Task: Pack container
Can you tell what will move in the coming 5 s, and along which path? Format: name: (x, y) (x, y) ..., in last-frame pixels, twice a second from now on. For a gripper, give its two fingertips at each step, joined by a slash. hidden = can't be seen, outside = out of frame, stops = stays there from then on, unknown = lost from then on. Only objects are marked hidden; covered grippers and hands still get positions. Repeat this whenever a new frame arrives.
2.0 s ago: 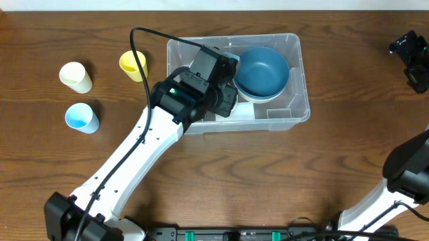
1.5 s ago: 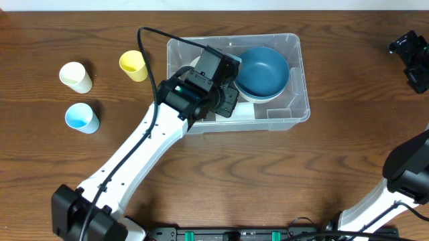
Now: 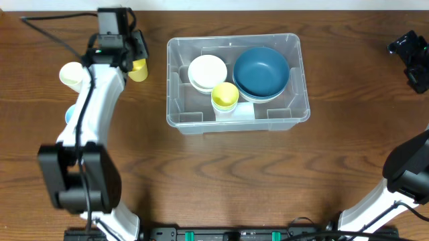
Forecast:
yellow cup: (134, 66) (134, 66) hidden hidden hidden hidden hidden hidden (190, 109) stops
robot's left gripper: (118, 46)/(138, 41) (126, 57)/(144, 53) (141, 65)/(150, 64) (145, 70)/(145, 70) (141, 72)/(142, 72) (123, 52)/(124, 52) (189, 80)/(189, 80) (198, 100)/(199, 100) (201, 107)/(201, 108) (201, 107)/(201, 107) (197, 109)/(203, 110)

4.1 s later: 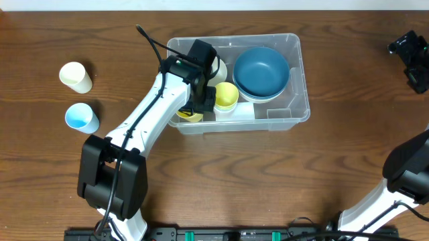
light blue cup: (82, 118) (82, 118) (82, 118) (82, 118) (82, 118) (82, 118) (82, 118) (85, 122) (92, 121) (96, 98) hidden
robot's left gripper: (201, 107)/(202, 107) (200, 108)/(201, 108) (197, 109)/(203, 110) (193, 94)/(201, 95) (139, 65)/(154, 63) (83, 100)/(98, 92) (83, 117)/(97, 107) (97, 120)/(98, 119) (104, 120)/(105, 119) (113, 81)/(114, 80) (190, 78)/(190, 78)

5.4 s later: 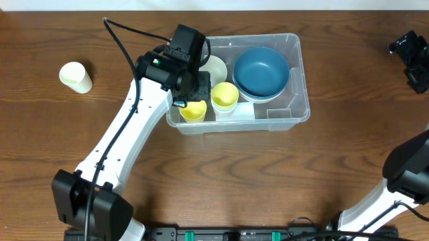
light blue cup: (182, 94) (190, 102) (191, 104) stops
robot's left gripper: (197, 91)/(198, 91) (203, 100)/(204, 100) (204, 104)/(204, 105) (198, 105)/(208, 106) (178, 82)/(189, 82) (82, 34)/(99, 28) (70, 49)/(84, 43) (74, 63)/(87, 57) (85, 77)/(95, 73) (94, 82)/(95, 82) (123, 65)/(123, 65)

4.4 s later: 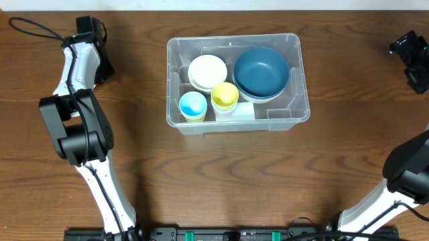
cream white cup: hidden hidden hidden hidden (183, 98) (194, 103) stops
robot's left gripper: (92, 81)/(93, 81) (116, 76)/(116, 75) (155, 45)/(156, 45) (192, 78)/(193, 78) (196, 96)/(197, 96) (208, 104)/(209, 104) (204, 108)/(205, 108) (192, 105)/(211, 108) (185, 107)/(205, 110) (146, 100)/(184, 104) (105, 161)/(150, 166)

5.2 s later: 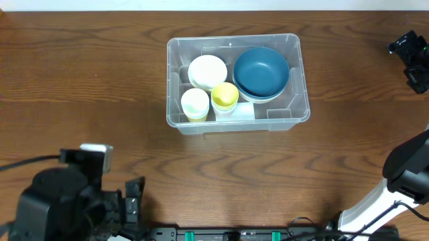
robot's left gripper: (96, 173)/(143, 178) (56, 194)/(106, 194) (55, 160)/(102, 153) (90, 128)/(133, 129) (111, 130)/(147, 130) (116, 135)/(151, 135) stops
robot's right gripper: (389, 51)/(408, 80) (389, 51)/(408, 80) (389, 51)/(408, 80) (389, 51)/(408, 80) (389, 51)/(408, 80) (389, 51)/(408, 80) (389, 51)/(408, 80) (389, 51)/(408, 80) (305, 37)/(333, 56) (240, 42)/(282, 37) (311, 95)/(347, 95)

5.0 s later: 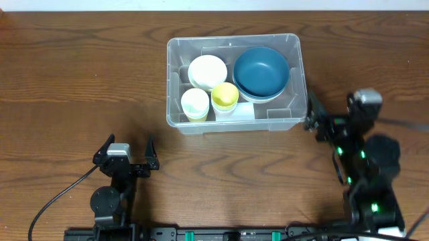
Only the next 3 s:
robot's right gripper: (311, 95)/(347, 95) (310, 131)/(342, 131) (310, 136)/(343, 137) (310, 137)/(346, 133) stops

